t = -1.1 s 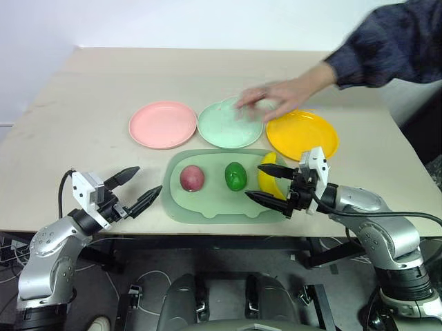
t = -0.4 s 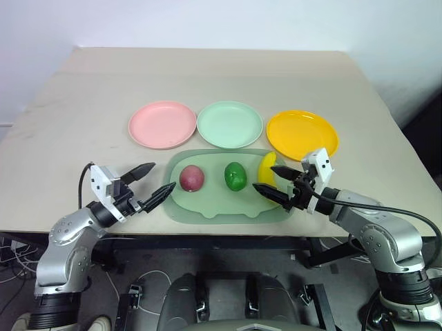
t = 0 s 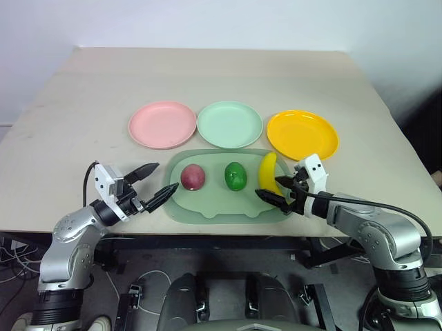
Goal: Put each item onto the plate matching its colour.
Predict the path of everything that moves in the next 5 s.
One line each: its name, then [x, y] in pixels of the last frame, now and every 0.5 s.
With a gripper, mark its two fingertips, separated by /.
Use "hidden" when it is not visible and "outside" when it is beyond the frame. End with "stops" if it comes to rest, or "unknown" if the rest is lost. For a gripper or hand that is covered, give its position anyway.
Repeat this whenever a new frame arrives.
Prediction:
yellow banana: [269, 177] [265, 168] [287, 119] [296, 126] [294, 132] stops
green lime: [235, 177] [235, 177] [234, 176] [231, 176] [230, 176] [229, 176] [227, 175] [228, 160] [218, 133] [214, 131] [211, 134]
dark red round fruit: [193, 177] [193, 177] [191, 178] [187, 178] [186, 178] stops
left gripper: [160, 163]/[179, 183] [159, 164]/[178, 184] [159, 159]/[178, 179] [157, 163]/[177, 182] [155, 161]/[176, 181] [155, 159]/[175, 178] [155, 159]/[175, 178] [152, 161]/[173, 180] [149, 161]/[170, 180] [147, 164]/[169, 183] [159, 163]/[182, 181]
right gripper: [255, 190]/[275, 178] [262, 185]/[275, 175] [279, 136]/[293, 127] [284, 135]/[300, 125] [262, 141]/[282, 130] [226, 156]/[247, 148] [214, 176]/[235, 169] [218, 168]/[236, 159] [208, 141]/[225, 131] [200, 134]/[218, 124] [200, 151]/[219, 134]

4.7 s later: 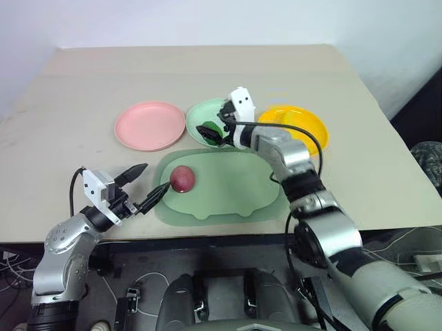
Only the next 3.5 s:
yellow banana: [290, 131] [291, 132] [294, 134] [297, 135] stops
dark red round fruit: [182, 179] [184, 178] [186, 176] [162, 150] [142, 130] [151, 129] [166, 117] [170, 108]
left gripper: [148, 163]/[171, 182] [167, 163]/[189, 181] [177, 161]/[200, 177] [152, 138]/[178, 147] [132, 121]/[160, 124] [133, 121]/[161, 125] [134, 127]/[161, 135] [131, 145]/[155, 159]
right gripper: [196, 128]/[217, 114] [203, 167]/[221, 147] [231, 168]/[249, 151] [233, 174]/[251, 156] [232, 179]/[250, 160] [227, 183]/[245, 162] [227, 185]/[245, 163] [227, 187]/[244, 165]

